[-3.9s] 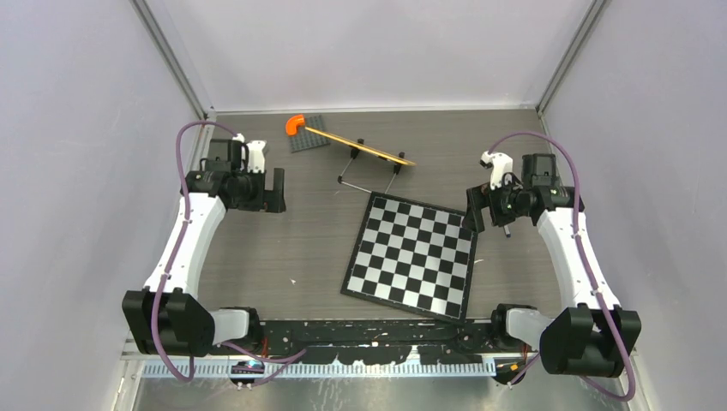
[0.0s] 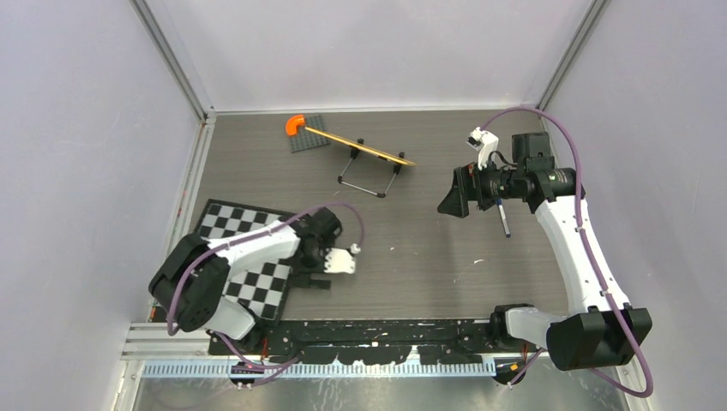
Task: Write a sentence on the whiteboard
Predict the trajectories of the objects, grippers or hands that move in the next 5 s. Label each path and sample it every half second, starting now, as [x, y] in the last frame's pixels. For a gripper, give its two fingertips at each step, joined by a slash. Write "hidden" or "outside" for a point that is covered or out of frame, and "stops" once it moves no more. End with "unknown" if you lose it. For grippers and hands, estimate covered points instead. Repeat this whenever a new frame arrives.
black and white checkerboard: [240, 258] [210, 261] stops
yellow-framed whiteboard: [360, 148] [360, 148] [360, 148] [360, 148] [360, 148] [360, 148] [361, 151] [349, 167] [343, 174] stops
robot's left gripper: [304, 252]/[300, 283] [307, 208]/[311, 238] [330, 201]/[330, 218] [351, 207]/[348, 223] [339, 206]/[337, 223] [330, 212]/[329, 231] [307, 183]/[318, 200] [285, 174]/[303, 186] [277, 176]/[297, 184] [270, 170]/[292, 175] [266, 166]/[288, 169]
robot's right gripper: [439, 208]/[461, 197] [440, 209]/[461, 198] [444, 207]/[467, 197] [442, 151]/[460, 147] [413, 147]/[428, 149] [399, 139]/[412, 140] [397, 158]/[403, 158] [381, 204]/[387, 203] [383, 200]/[391, 195] [382, 189]/[390, 181] [378, 193]/[385, 187]

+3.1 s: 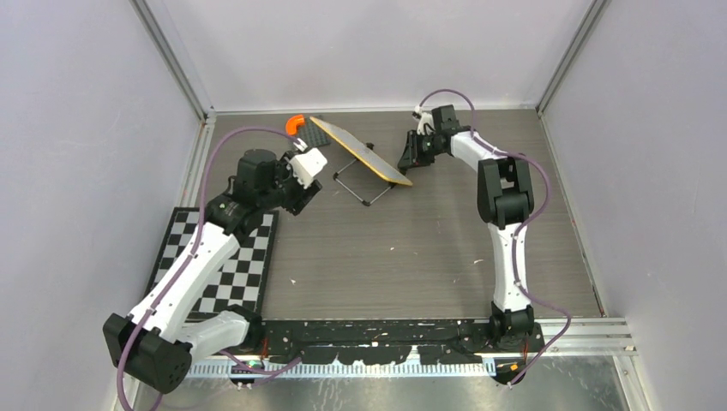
yellow-framed whiteboard: [361, 152] [344, 172] [343, 175] [342, 176] [343, 178] [346, 190] [359, 222] [381, 235] [392, 240] stops
robot's left gripper: [299, 178]/[313, 194] [281, 174]/[300, 184] [276, 175]/[296, 182] [269, 169]/[291, 173] [265, 165]/[287, 167] [259, 170]/[281, 171] [255, 172]/[278, 172] [256, 174]/[279, 174] [259, 174]/[283, 174] [333, 179]/[349, 187] [373, 218]/[381, 223]
robot's right gripper: [397, 168]/[403, 168] [371, 216]/[377, 215] [386, 189]/[395, 182] [381, 192]/[389, 183] [379, 192]/[383, 188] [389, 210]/[390, 209] [407, 243]/[409, 241] [427, 258]/[429, 256] [430, 272]/[441, 255] [447, 232]/[467, 219] [476, 223]/[498, 218]

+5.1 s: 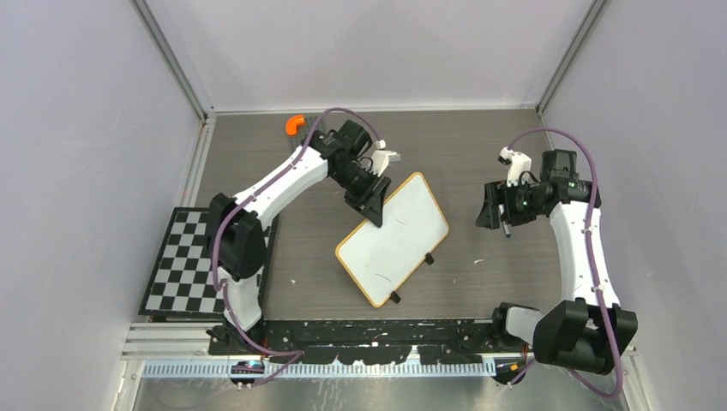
yellow-framed whiteboard: [392, 240] [388, 242] [378, 242] stops
white marker pen: [502, 215] [502, 215] [502, 215] [502, 215] [502, 215] [500, 213] [458, 183] [413, 219] [405, 245] [404, 233] [398, 208]
blue marker cap: hidden hidden hidden hidden hidden [494, 198] [449, 162] [403, 186] hidden hidden hidden
robot's left gripper: [375, 220]/[381, 224] [376, 226]/[377, 227] [369, 230]/[370, 230] [353, 208]/[375, 221] [326, 181]/[352, 197] [322, 186]/[348, 203] [329, 168]/[343, 204] [383, 192]/[365, 227] [395, 210]/[384, 221] [374, 212]/[372, 217] [358, 209]/[358, 214]
robot's right gripper: [477, 223]/[499, 218] [478, 225]/[501, 221] [481, 224]/[504, 220] [497, 224]/[515, 221] [501, 226]/[512, 225] [503, 222]/[504, 222] [453, 187]/[453, 187] [413, 233]/[413, 232] [408, 255]/[408, 255] [416, 216]/[424, 203] [412, 233]/[414, 222]

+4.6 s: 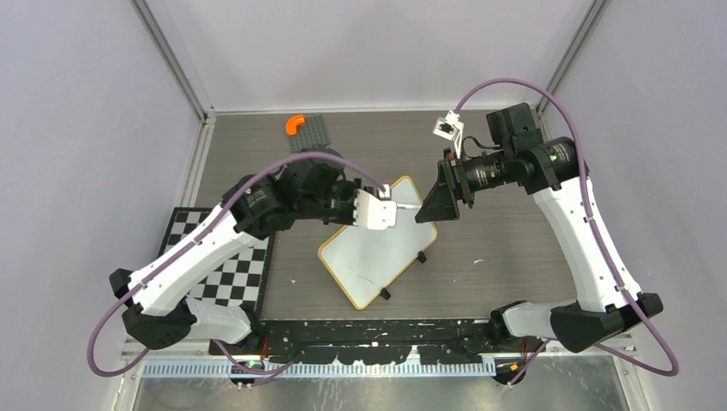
robot's left gripper: [364, 201]/[363, 206] [360, 210]/[360, 215] [371, 212]/[371, 217] [374, 215]/[374, 220] [372, 214]/[373, 218] [372, 215]/[373, 220] [358, 202]/[362, 219] [368, 196]/[372, 212] [369, 197]/[373, 212] [375, 203]/[376, 215] [379, 201]/[379, 205]
robot's right gripper: [417, 217]/[423, 204] [409, 233]/[411, 225] [401, 230]/[402, 226] [399, 226]/[400, 224] [397, 218]/[399, 215] [396, 213]/[397, 212] [400, 210]/[400, 209] [398, 214]/[399, 213] [399, 216]/[400, 215] [399, 220]/[399, 219] [407, 208]/[408, 207]

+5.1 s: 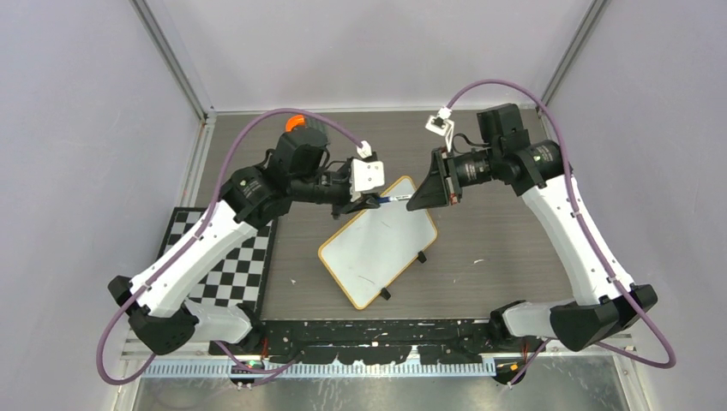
white marker pen: [407, 196] [459, 180] [497, 169] [490, 171] [477, 174] [462, 182] [451, 194] [437, 206] [424, 218] [420, 223] [420, 226]
blue marker cap: [383, 200] [334, 186] [303, 192] hidden hidden hidden hidden hidden [299, 219] stops
robot's left gripper: [377, 199]/[378, 203] [314, 182]/[316, 184] [299, 196]/[301, 197] [295, 217]/[297, 218] [294, 220]/[297, 221] [291, 220]/[301, 224] [284, 205]/[310, 215] [286, 189]/[313, 199] [318, 208]/[335, 219] [338, 210]/[354, 222] [350, 219]/[359, 225]
robot's right gripper: [409, 205]/[410, 204] [445, 185]/[447, 184] [482, 176]/[486, 176] [473, 179]/[477, 179] [463, 178]/[466, 177] [457, 186]/[459, 185] [443, 202]/[445, 200] [424, 215]/[426, 213] [420, 226]/[421, 224] [421, 232]/[423, 230] [421, 235]/[422, 232]

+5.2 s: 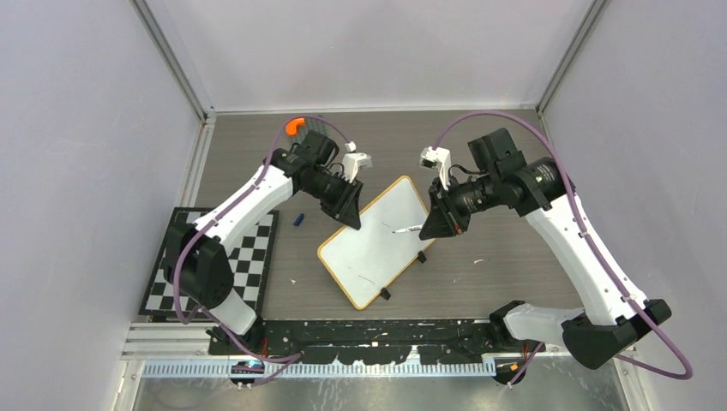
yellow-framed whiteboard: [377, 242] [382, 245] [387, 246] [387, 246] [387, 246] [387, 246] [387, 246] [387, 246] [387, 246] [384, 242] [363, 225]
white marker pen: [420, 227] [420, 231] [420, 234] [410, 229] [392, 229] [396, 242] [413, 231] [440, 198] [463, 169] stops
robot's left gripper: [356, 223]/[361, 226] [365, 227]/[366, 228] [372, 227]/[372, 228] [348, 209]/[356, 218] [328, 226]/[336, 232] [334, 221]/[342, 226] [338, 190]/[349, 209] [405, 288]/[385, 310] [394, 297]/[382, 305] [381, 293]/[378, 296] [369, 273]/[366, 276]
robot's right gripper: [421, 235]/[422, 233] [421, 239]/[422, 237] [421, 241]/[422, 239] [416, 236]/[418, 234] [388, 236]/[390, 234] [387, 248]/[388, 245] [427, 231]/[429, 228] [450, 175]/[453, 174] stops

